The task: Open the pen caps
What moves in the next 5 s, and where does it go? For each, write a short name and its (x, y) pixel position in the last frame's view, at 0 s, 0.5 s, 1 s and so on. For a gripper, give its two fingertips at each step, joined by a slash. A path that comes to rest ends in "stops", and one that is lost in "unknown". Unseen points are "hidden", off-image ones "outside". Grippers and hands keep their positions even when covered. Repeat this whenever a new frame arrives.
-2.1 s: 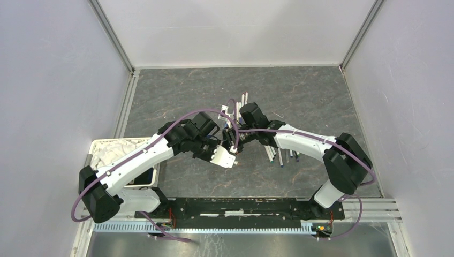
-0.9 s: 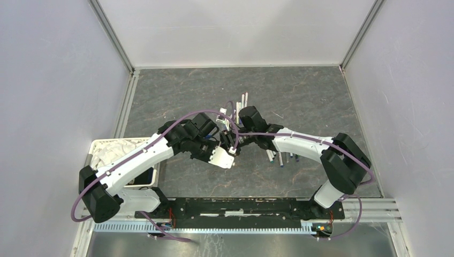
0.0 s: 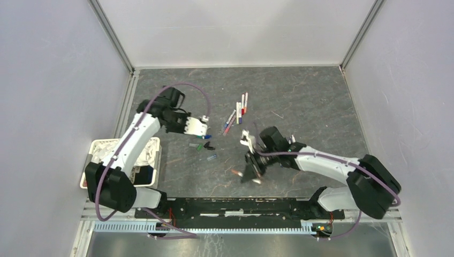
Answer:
white marker with brown tip: (247, 177) (252, 164) (233, 163) (230, 163) (238, 165) (261, 172) (282, 146) (286, 150) (283, 154) (283, 149) (283, 149)
brown pen cap: (236, 172) (241, 158) hidden hidden hidden hidden hidden (230, 138) (230, 138) (230, 138) hidden
robot's left gripper: (183, 128)/(183, 128) (198, 137)/(197, 142) (221, 151)/(215, 165) (219, 158)/(218, 160) (202, 141)/(201, 143) (201, 138)/(200, 139) (208, 139)/(209, 143) (210, 139)/(210, 142) (208, 113)/(215, 127) (191, 113)/(201, 126) (177, 107)/(190, 119)
robot's right gripper: (241, 181)/(242, 181) (246, 168)/(246, 168) (225, 166)/(225, 166) (223, 167)/(224, 167) (231, 169)/(231, 169) (255, 176)/(255, 176) (277, 142)/(279, 142) (281, 140)/(283, 140) (281, 144)/(284, 144) (281, 139)/(286, 139) (237, 128)/(245, 124)

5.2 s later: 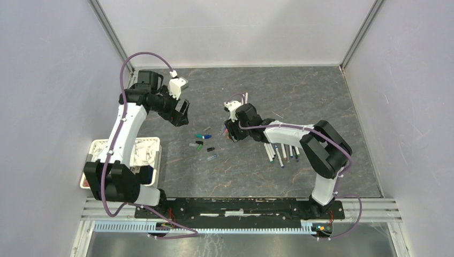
white marker with peach tip: (246, 102) (246, 102) (246, 102) (246, 102) (246, 102) (247, 103) (251, 106) (246, 110) (224, 106) (217, 107) (210, 125)
peach pen cap: hidden hidden hidden (245, 110) (245, 110) (247, 110) (252, 114) (247, 120) (224, 119) (216, 120) hidden
robot's left gripper: (174, 112)/(188, 122) (174, 113)/(188, 123) (174, 113)/(188, 123) (174, 113)/(188, 123) (174, 113)/(188, 123) (175, 113)/(188, 124) (176, 114)/(189, 125) (188, 113)/(199, 121) (212, 119)/(219, 132) (216, 124)/(219, 128) (216, 128)/(216, 128)
robot's right gripper: (230, 136)/(238, 130) (225, 140)/(229, 136) (221, 145)/(222, 143) (215, 130)/(223, 125) (247, 96)/(252, 95) (247, 99)/(250, 98) (251, 100)/(251, 100) (255, 103)/(255, 103) (221, 103)/(221, 103) (216, 106)/(216, 106) (220, 109)/(222, 109)

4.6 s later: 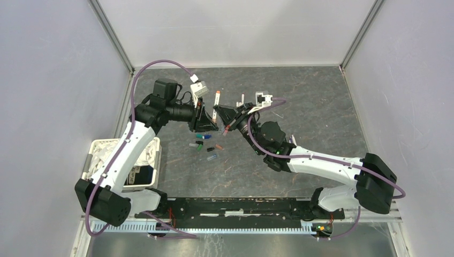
white marker with peach tip: (216, 107) (208, 132) (202, 148) (201, 151) (200, 155) (201, 158) (203, 158) (205, 160) (204, 160) (231, 157) (260, 154)
robot's left gripper: (217, 125)/(218, 128) (212, 131)/(212, 132) (185, 150)/(185, 150) (186, 146)/(186, 146) (187, 146)/(187, 147) (193, 136)/(186, 152) (192, 150)/(189, 155) (192, 154)/(192, 155) (192, 153)/(192, 154) (181, 144)/(181, 145) (196, 138)/(196, 138)
robot's right gripper: (216, 105)/(216, 105) (222, 109)/(227, 108) (221, 121)/(228, 119) (200, 150)/(205, 148) (191, 159)/(195, 158) (195, 161)/(195, 161) (197, 160)/(198, 160) (195, 161)/(196, 160) (195, 161)/(195, 161) (226, 181)/(226, 181) (254, 155)/(254, 155)

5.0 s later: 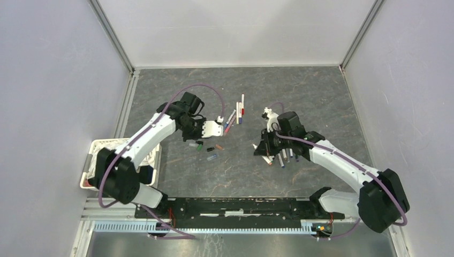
white marker with peach tip: (262, 154) (279, 143) (280, 146) (280, 148) (279, 148) (279, 148) (279, 148) (279, 148) (279, 148) hidden hidden
white marker with red tip: (243, 104) (243, 104) (243, 104) (243, 104) (243, 104) (243, 104) (243, 104) (247, 106) (252, 111) (242, 116) (226, 118)
red pen cap: (243, 111) (243, 111) (243, 111) (243, 111) (243, 111) (243, 111) (243, 111) (248, 113) (253, 119) (243, 128) (225, 132)
robot's left gripper: (197, 137)/(197, 138) (208, 139)/(209, 140) (209, 136)/(210, 142) (207, 115)/(212, 127) (192, 105)/(202, 119) (184, 100)/(198, 115) (188, 115)/(200, 129) (188, 116)/(200, 130) (188, 115)/(201, 129) (203, 112)/(213, 124) (222, 128)/(226, 141)
robot's right gripper: (255, 153)/(256, 153) (275, 138)/(276, 138) (277, 142)/(278, 142) (277, 143)/(281, 142) (275, 134)/(281, 133) (252, 107)/(258, 107) (241, 96)/(247, 96) (246, 97)/(248, 97) (261, 109)/(261, 109) (241, 104)/(241, 104) (227, 106)/(227, 106)

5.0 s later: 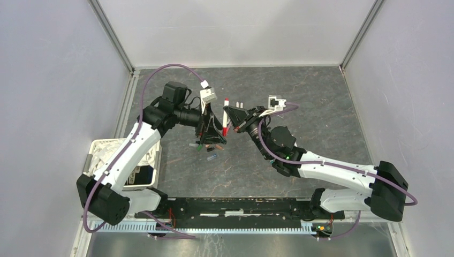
white marker with red tip: (226, 118) (224, 116) (218, 118) (209, 140) (201, 154) (200, 157) (200, 159) (213, 164) (212, 163) (213, 164) (218, 165)
red pen cap: (224, 132) (223, 129) (212, 129) hidden hidden hidden hidden hidden hidden hidden hidden
robot's left gripper: (223, 128)/(226, 141) (226, 134)/(227, 137) (217, 132)/(217, 132) (190, 145)/(190, 146) (187, 147)/(187, 148) (187, 148)/(186, 148) (186, 147)/(185, 149) (199, 148)/(191, 162) (199, 156)/(194, 166) (199, 159)/(199, 160) (198, 158)/(198, 158)
robot's right gripper: (227, 105)/(227, 105) (225, 105)/(225, 105) (225, 110)/(231, 109) (222, 119)/(230, 118) (205, 149)/(209, 148) (195, 159)/(199, 158) (196, 164)/(196, 164) (210, 169)/(210, 169) (209, 167)/(209, 167) (205, 167)/(206, 165) (200, 169)/(200, 168)

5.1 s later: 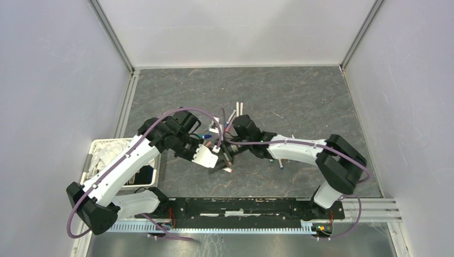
white marker with red tip: (220, 165) (252, 180) (266, 149) (278, 146) (278, 147) (275, 146) (275, 146) (275, 146) (275, 146) (275, 146) hidden
white marker with purple cap: (241, 113) (241, 113) (241, 113) (241, 113) (241, 113) (241, 113) (241, 113) (241, 113) (244, 113) (247, 108) (230, 108)
robot's left gripper: (195, 153)/(195, 154) (186, 137)/(186, 138) (203, 149)/(203, 149) (204, 152)/(205, 154) (207, 135)/(210, 145) (203, 109)/(212, 128) (189, 103)/(203, 120) (190, 111)/(203, 127) (190, 114)/(202, 132) (194, 116)/(207, 133) (210, 114)/(220, 130)
robot's right gripper: (209, 171)/(209, 171) (243, 186)/(244, 186) (265, 139)/(267, 138) (274, 137)/(276, 136) (275, 139)/(279, 139) (276, 138)/(281, 138) (248, 110)/(255, 109) (241, 108)/(247, 107) (244, 107)/(246, 107) (256, 107)/(256, 107) (228, 99)/(228, 99)

